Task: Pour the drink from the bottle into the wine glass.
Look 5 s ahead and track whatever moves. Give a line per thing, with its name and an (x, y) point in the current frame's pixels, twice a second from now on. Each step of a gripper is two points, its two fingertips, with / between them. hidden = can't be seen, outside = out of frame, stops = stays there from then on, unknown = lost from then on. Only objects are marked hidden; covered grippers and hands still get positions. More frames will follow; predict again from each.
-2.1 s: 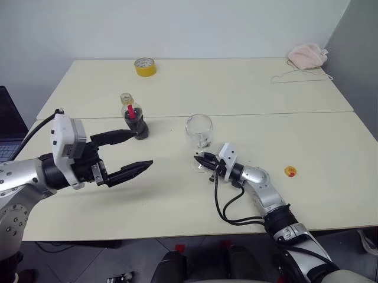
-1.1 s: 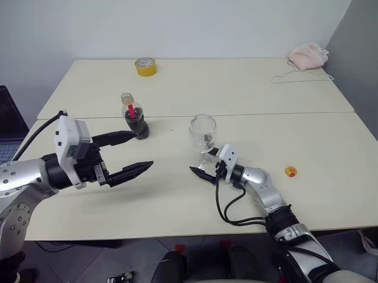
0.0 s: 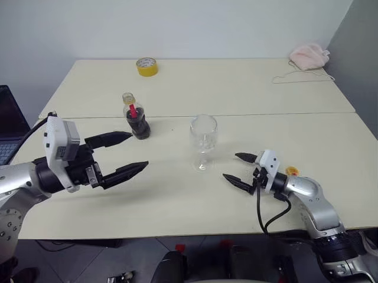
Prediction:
plastic drink bottle with red label: (136, 119) (136, 119) (141, 117) (141, 117) (141, 117) (141, 117) (142, 117) (144, 116) (144, 112) (151, 100) (167, 89)
left gripper: (132, 134)/(149, 162) (126, 130)/(145, 155) (119, 126)/(145, 137) (118, 129)/(145, 136) (121, 127)/(147, 132) (128, 122)/(153, 126) (132, 117)/(154, 119) (135, 116)/(154, 117) (136, 114)/(155, 116) (143, 100)/(160, 105) (157, 86)/(171, 99)
right gripper: (223, 174)/(234, 154) (229, 178)/(240, 157) (229, 192)/(237, 165) (235, 169)/(245, 141) (231, 166)/(241, 134) (228, 160)/(238, 127) (225, 159)/(235, 125) (224, 158)/(234, 125) (224, 158)/(234, 126) (223, 159)/(235, 127) (216, 160)/(230, 130)

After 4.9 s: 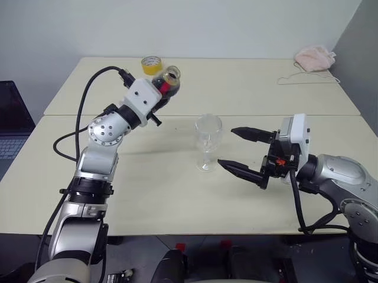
plastic drink bottle with red label: (164, 87) (176, 96) (179, 97) (182, 98) (182, 97) (183, 97) (183, 97) (184, 95) (184, 93) (184, 92) (182, 90)
left gripper: (155, 86)/(169, 98) (167, 87)/(178, 102) (180, 88)/(180, 104) (187, 88)/(181, 104) (188, 87)/(182, 104) (190, 87)/(183, 104) (191, 87)/(183, 103) (192, 86)/(184, 102) (192, 84)/(184, 100) (191, 82)/(184, 98) (190, 80)/(182, 97)
right gripper: (217, 160)/(231, 130) (213, 158)/(226, 130) (208, 150)/(224, 124) (207, 150)/(224, 125) (213, 152)/(229, 126) (215, 150)/(230, 122) (213, 154)/(227, 124) (214, 156)/(226, 126) (214, 155)/(226, 126) (215, 154)/(226, 124) (217, 149)/(229, 118)

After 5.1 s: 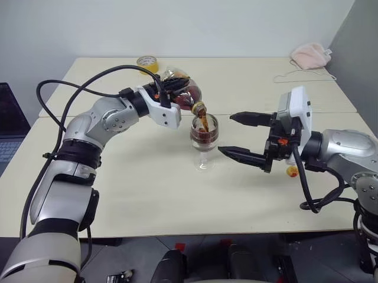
plastic drink bottle with red label: (182, 90) (181, 88) (180, 88) (179, 87) (179, 88) (181, 89) (161, 97) (142, 105) (126, 118) (132, 119) (134, 119)
left gripper: (190, 80)/(182, 97) (188, 77)/(181, 95) (188, 77)/(180, 94) (187, 77)/(178, 94) (187, 77)/(179, 94) (188, 78)/(181, 96) (161, 91)/(166, 101) (135, 104)/(151, 107) (117, 119)/(135, 119) (123, 119)/(142, 119) (122, 117)/(147, 118)
right gripper: (218, 148)/(230, 117) (218, 147)/(230, 117) (218, 148)/(230, 117) (218, 148)/(230, 117) (217, 149)/(229, 118) (216, 151)/(227, 120) (215, 153)/(228, 123) (215, 154)/(229, 126) (209, 163)/(223, 133) stops

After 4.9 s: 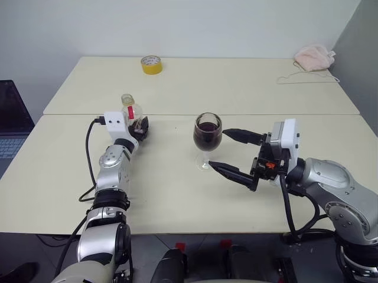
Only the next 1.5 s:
left gripper: (122, 117)/(147, 117) (120, 116)/(146, 119) (118, 115)/(144, 121) (115, 121)/(143, 125)
right gripper: (209, 162)/(222, 131) (219, 165)/(232, 135) (229, 168)/(242, 139) (244, 155)/(262, 139)

